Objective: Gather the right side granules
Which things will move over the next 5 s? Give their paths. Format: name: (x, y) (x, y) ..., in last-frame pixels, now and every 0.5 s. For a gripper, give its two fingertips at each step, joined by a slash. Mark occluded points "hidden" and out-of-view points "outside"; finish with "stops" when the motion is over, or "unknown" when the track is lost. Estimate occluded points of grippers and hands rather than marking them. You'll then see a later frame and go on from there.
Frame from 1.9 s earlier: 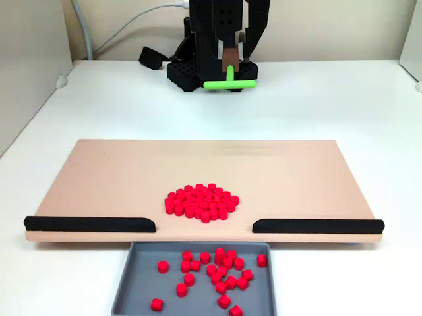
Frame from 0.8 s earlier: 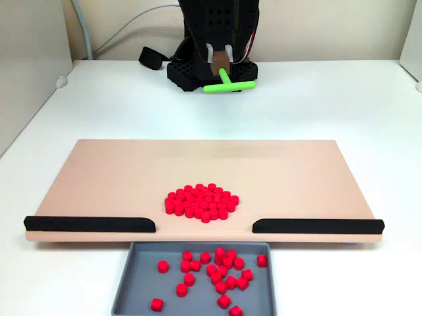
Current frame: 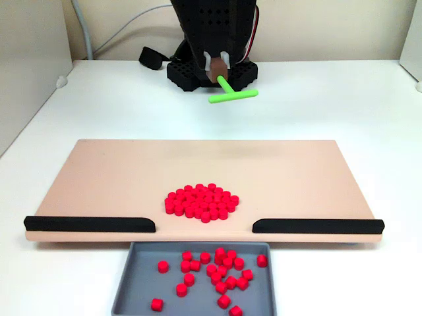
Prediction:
green T-shaped pusher with brown handle: (228, 83) (193, 81) (157, 106) (130, 128) (117, 146) (111, 163) (114, 176) (116, 184) (119, 189) (121, 191) (127, 192)
gripper: (206, 65)/(217, 65) (165, 68)/(174, 66) (109, 88)/(115, 85) (101, 119)/(107, 114) (84, 134)/(91, 129) (74, 158)/(81, 153) (82, 169)/(88, 163) (83, 180)/(89, 173) (87, 187)/(93, 181) (89, 189)/(95, 183) (95, 190)/(101, 184)

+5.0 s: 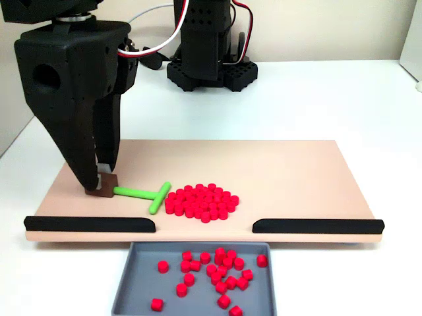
green T-shaped pusher with brown handle: (127, 192) (132, 192) (137, 193) (142, 194) (147, 196) (146, 190) (134, 157) (152, 130) (191, 106) (221, 88) (217, 89)
pile of red granules: (201, 202) (202, 203) (204, 203) (207, 204) (211, 204) stops
gripper: (95, 190)/(101, 184) (102, 192)/(107, 185) (108, 193)/(114, 187) (112, 194)/(117, 188) (120, 196)/(125, 189) (122, 194)/(127, 188) (94, 158)/(101, 152) (120, 111)/(131, 108) (175, 77)/(187, 77) (211, 71)/(223, 71) (210, 83)/(220, 83)

